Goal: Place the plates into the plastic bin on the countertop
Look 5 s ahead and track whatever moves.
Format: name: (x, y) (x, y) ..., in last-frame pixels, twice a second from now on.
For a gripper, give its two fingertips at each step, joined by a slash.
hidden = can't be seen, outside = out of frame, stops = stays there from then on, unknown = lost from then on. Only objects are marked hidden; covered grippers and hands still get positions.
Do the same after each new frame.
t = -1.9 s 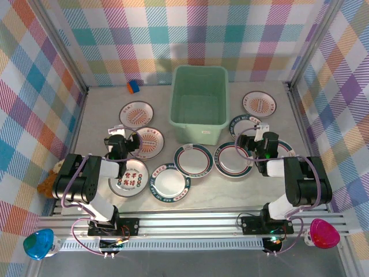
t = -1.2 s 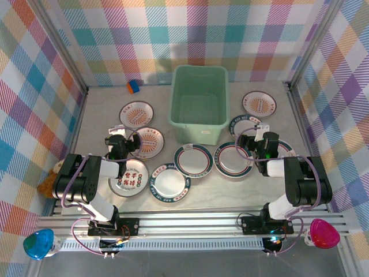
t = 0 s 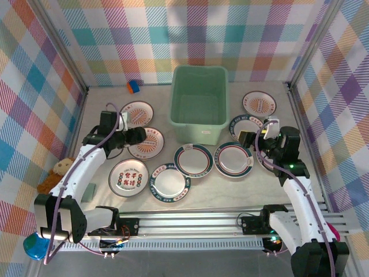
white plate with green and red rim: (193, 160) (193, 160) (193, 160) (193, 160) (193, 160) (193, 160) (192, 158) (176, 149) (152, 135) (156, 111) (174, 100)
robot's left gripper: (133, 138)/(144, 135) (159, 158)/(168, 156) (168, 154)/(177, 152) (172, 157)/(181, 155) (175, 160)/(181, 158) (177, 158)/(179, 157) (176, 153)/(177, 153) (166, 150)/(166, 150) (134, 145)/(134, 145) (127, 105)/(127, 105) (160, 102)/(160, 102)
robot's right gripper: (241, 132)/(257, 131) (227, 143)/(239, 141) (224, 145)/(234, 144) (225, 145)/(234, 145) (226, 148)/(235, 149) (228, 149)/(237, 150) (231, 147)/(240, 148) (232, 149)/(242, 150) (230, 141)/(238, 141) (215, 111)/(223, 112) (201, 103)/(208, 104)

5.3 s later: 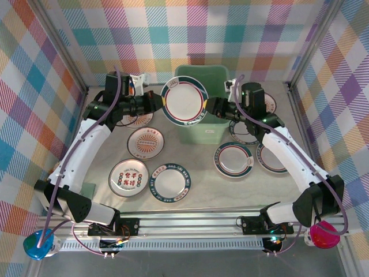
white plate with green and red rim: (184, 101) (187, 100) (196, 97) (204, 94) (204, 90) (198, 85) (191, 93) (187, 95) (186, 99) (186, 105) (187, 113)
green plastic bin: (202, 104) (202, 104) (202, 104) (202, 104) (201, 104) (199, 104) (194, 107) (193, 110) (192, 112) stops
robot's left gripper: (165, 102)/(165, 102) (167, 102)/(167, 102) (169, 104)/(169, 104) (157, 99)/(172, 94) (166, 114)/(180, 109) (168, 123)/(176, 119) (163, 126)/(169, 123) (162, 130)/(169, 127) (163, 135)/(170, 131) (155, 120)/(169, 114) (148, 121)/(161, 117)
robot's right gripper: (204, 104)/(208, 105) (208, 105)/(213, 107) (209, 105)/(210, 105) (216, 104)/(216, 104) (222, 85)/(222, 85) (212, 90)/(212, 90) (204, 98)/(204, 98) (200, 98)/(200, 98) (200, 105)/(200, 105) (197, 108)/(197, 108) (196, 116)/(196, 116)

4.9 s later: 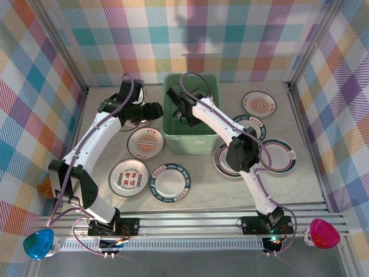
white plate with green and red rim: (187, 112) (186, 115) (185, 114) (184, 113) (182, 114) (179, 113) (178, 111) (180, 112) (182, 115) (185, 118) (186, 121)
green plastic bin: (191, 113) (191, 113) (191, 113) (189, 113) (186, 111) (182, 110) (181, 110) (182, 110) (184, 113) (188, 117) (189, 119)
robot's left gripper: (147, 117)/(160, 113) (152, 124)/(165, 120) (157, 131)/(167, 128) (161, 131)/(167, 129) (162, 131)/(168, 129) (162, 131)/(168, 129) (161, 131)/(168, 130) (161, 132)/(168, 130) (162, 133)/(168, 132) (162, 137)/(169, 136) (161, 142)/(174, 140)
robot's right gripper: (196, 115)/(196, 115) (194, 118)/(194, 118) (192, 120)/(192, 121) (192, 118)/(192, 119) (190, 112)/(193, 122) (184, 104)/(192, 120) (181, 94)/(191, 110) (181, 92)/(193, 107) (178, 84)/(192, 99) (184, 75)/(202, 87) (201, 88)/(218, 99)

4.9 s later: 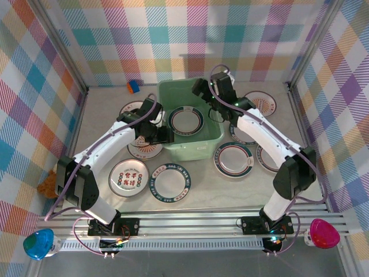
robot's left gripper: (164, 141)/(172, 140) (155, 130)/(172, 127) (116, 125)/(130, 116) (118, 146)/(130, 139) (121, 151)/(132, 145) (125, 153)/(135, 148) (128, 151)/(137, 147) (130, 151)/(135, 149) (131, 151)/(134, 149) (131, 146)/(133, 145) (129, 140)/(129, 140)
robot's right gripper: (198, 86)/(216, 97) (205, 85)/(224, 94) (200, 86)/(216, 90) (200, 89)/(213, 92) (201, 95)/(214, 98) (205, 99)/(217, 102) (206, 101)/(218, 104) (207, 104)/(219, 108) (209, 105)/(221, 109) (211, 103)/(222, 108) (212, 107)/(224, 112)

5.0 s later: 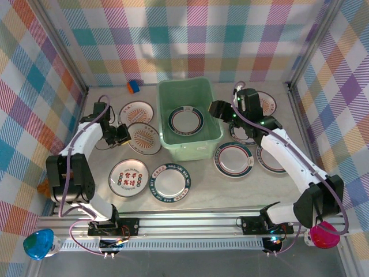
white plate with orange sunburst: (144, 138) (134, 126) (127, 93) (160, 84) (174, 84) (177, 86) (182, 86) (186, 88) (184, 101) (183, 110) (184, 115)
robot's left gripper: (129, 140)/(129, 140) (119, 130)/(119, 130) (112, 103)/(112, 103) (145, 92)/(145, 92) (156, 92)/(156, 91) (159, 94)/(159, 94) (150, 94)/(160, 88) (137, 96)/(149, 88) (146, 108)/(154, 103) (152, 117)/(159, 113) (154, 117)/(159, 114)
robot's right gripper: (212, 107)/(224, 112) (212, 106)/(224, 110) (200, 98)/(210, 101) (186, 92)/(193, 96) (188, 93)/(193, 96) (190, 96)/(192, 98) (192, 94)/(192, 94) (198, 94)/(199, 95) (195, 108)/(196, 108) (193, 114)/(194, 114) (191, 115)/(192, 115)

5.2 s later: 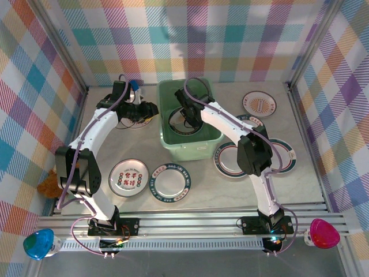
robot's left gripper: (154, 116)/(159, 114) (155, 116)/(159, 114) (155, 116)/(159, 114) (155, 116)/(160, 114) (155, 116)/(160, 114) (155, 116)/(160, 114) (155, 116)/(160, 114) (155, 115)/(160, 113) (155, 115)/(160, 112) (139, 108)/(146, 103) (124, 126)/(130, 119)
robot's right gripper: (192, 118)/(192, 118) (191, 120)/(192, 121) (189, 118)/(191, 121) (184, 115)/(193, 127) (182, 113)/(194, 128) (184, 115)/(195, 130) (184, 116)/(195, 130) (183, 113)/(195, 127) (184, 105)/(199, 119) (186, 96)/(202, 107) (183, 101)/(197, 105)

